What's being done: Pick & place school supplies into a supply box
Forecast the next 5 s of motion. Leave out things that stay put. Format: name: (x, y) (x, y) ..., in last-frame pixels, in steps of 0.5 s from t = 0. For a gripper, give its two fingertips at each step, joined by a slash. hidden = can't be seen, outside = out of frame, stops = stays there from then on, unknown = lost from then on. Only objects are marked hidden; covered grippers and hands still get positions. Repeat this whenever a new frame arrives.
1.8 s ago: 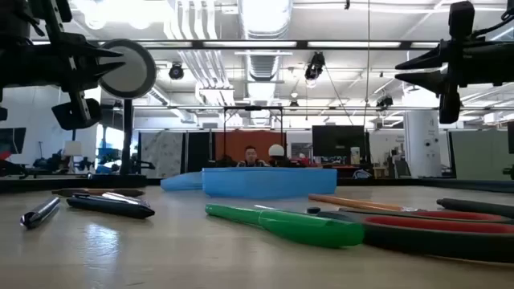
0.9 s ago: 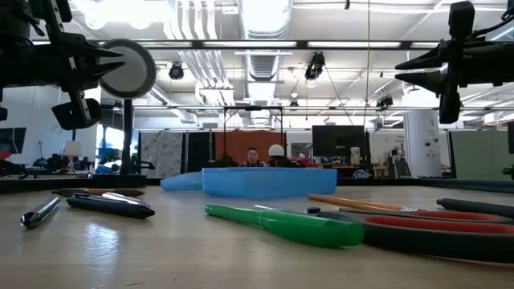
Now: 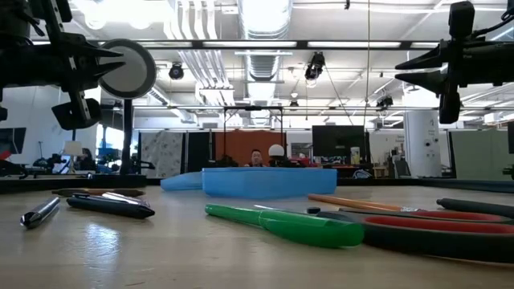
black pen: (482, 208) (482, 208) (482, 208) (482, 208) (482, 208) (482, 208) (482, 208) (482, 208) (487, 208) (491, 207) (369, 147)
robot's right gripper: (395, 70)/(395, 76) (397, 67)/(397, 73) (401, 61)/(401, 67) (384, 74)/(385, 81) (389, 114)/(402, 133) (422, 143)/(444, 156) (439, 145)/(472, 155) (448, 181)/(493, 187) (482, 223)/outside (503, 232)/(506, 232) (354, 144)/(355, 144)

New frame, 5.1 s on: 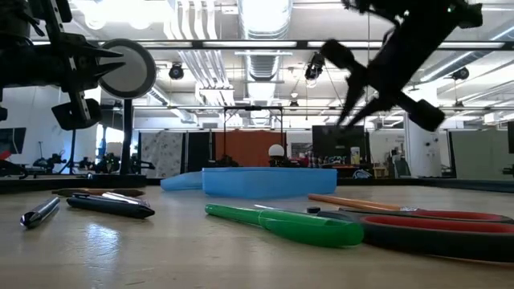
black pen: (339, 132) (285, 130) (269, 138) (271, 138) (271, 138) (272, 138) (278, 140) (285, 143) (288, 144) (284, 152) hidden
robot's right gripper: (335, 128)/(336, 129) (282, 132)/(283, 133) (274, 141)/(274, 141) (273, 140)/(274, 140) (274, 139)/(275, 139) (275, 138)/(276, 139) (269, 106)/(270, 106) (274, 125)/(274, 124) (279, 142)/(278, 141) (279, 152)/(276, 151) (293, 157)/(282, 152)

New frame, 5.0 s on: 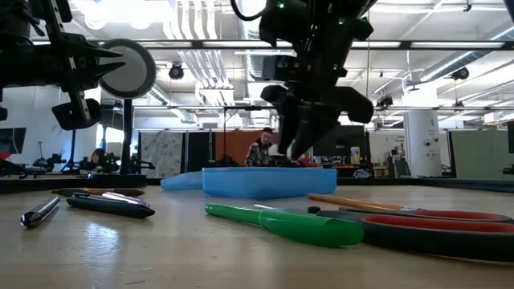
red and black scissors: (410, 229) (410, 229) (410, 229) (409, 228) (397, 208) (351, 113) (307, 97) (291, 136) (289, 162) (288, 172) hidden
robot's right gripper: (293, 157)/(282, 152) (342, 136)/(338, 142) (437, 144)/(415, 157) (434, 273)/(431, 260) (443, 282)/(445, 276) (359, 146)/(365, 148) (315, 92)/(315, 91) (311, 134)/(307, 132) (312, 156)/(307, 155) (304, 176)/(298, 174) (292, 150)/(282, 146)

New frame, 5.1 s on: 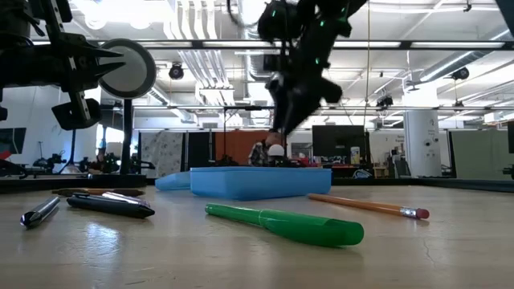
robot's left gripper: (123, 72)/(123, 68) (126, 74)/(126, 70) (137, 81)/(137, 78) (133, 81)/(133, 78) (139, 59)/(139, 56) (143, 42)/(143, 39) (139, 77)/(139, 77) (101, 128)/(101, 128) (109, 121)/(109, 120) (127, 142)/(127, 141) (116, 163)/(108, 162)
robot's right gripper: (282, 133)/(274, 130) (262, 40)/(266, 44) (301, 32)/(306, 38) (315, 33)/(321, 40) (317, 49)/(323, 55) (315, 41)/(322, 47) (315, 40)/(322, 47) (323, 51)/(330, 57) (326, 56)/(333, 61) (328, 62)/(335, 66) (330, 67)/(337, 71)

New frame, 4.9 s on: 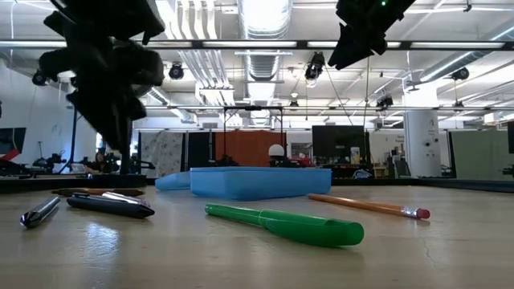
brown pen: (99, 193) (99, 193) (98, 193) (107, 185) (173, 144) (239, 122) hidden hidden hidden hidden hidden
robot's left gripper: (125, 152)/(119, 150) (117, 171)/(109, 173) (109, 193)/(101, 197) (102, 201)/(100, 201) (139, 147)/(139, 147) (251, 121)/(251, 120) (254, 164)/(258, 162) (239, 130)/(243, 126) (157, 115)/(153, 109) (121, 172)/(111, 175) (130, 183)/(116, 186)
robot's right gripper: (329, 66)/(336, 69) (332, 71)/(338, 74) (333, 75)/(340, 77) (333, 71)/(340, 74) (352, 55)/(358, 57) (374, 61)/(380, 63) (384, 66)/(390, 68) (384, 68)/(389, 70) (371, 92)/(375, 94) (355, 98)/(359, 101) (342, 106)/(348, 109)

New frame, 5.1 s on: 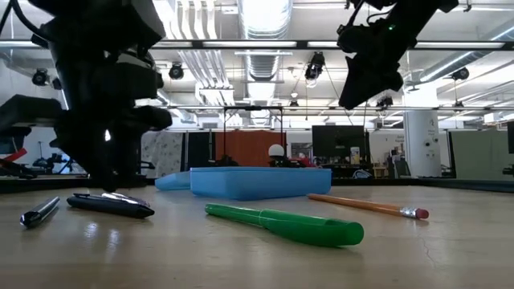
translucent purple pen: (125, 199) (129, 200) (128, 197) (171, 180) (246, 155) hidden hidden hidden hidden hidden hidden
robot's left gripper: (130, 187)/(116, 190) (127, 206)/(112, 210) (119, 210)/(117, 211) (165, 133)/(165, 132) (257, 136)/(258, 135) (242, 164)/(249, 159) (207, 116)/(207, 106) (138, 153)/(130, 148) (136, 187)/(124, 184) (118, 211)/(104, 211) (127, 218)/(120, 221)
robot's right gripper: (341, 106)/(346, 109) (340, 107)/(346, 110) (343, 93)/(348, 95) (362, 59)/(368, 62) (371, 80)/(377, 82) (374, 85)/(380, 87) (374, 87)/(379, 88) (367, 96)/(372, 97) (362, 105)/(367, 106) stops

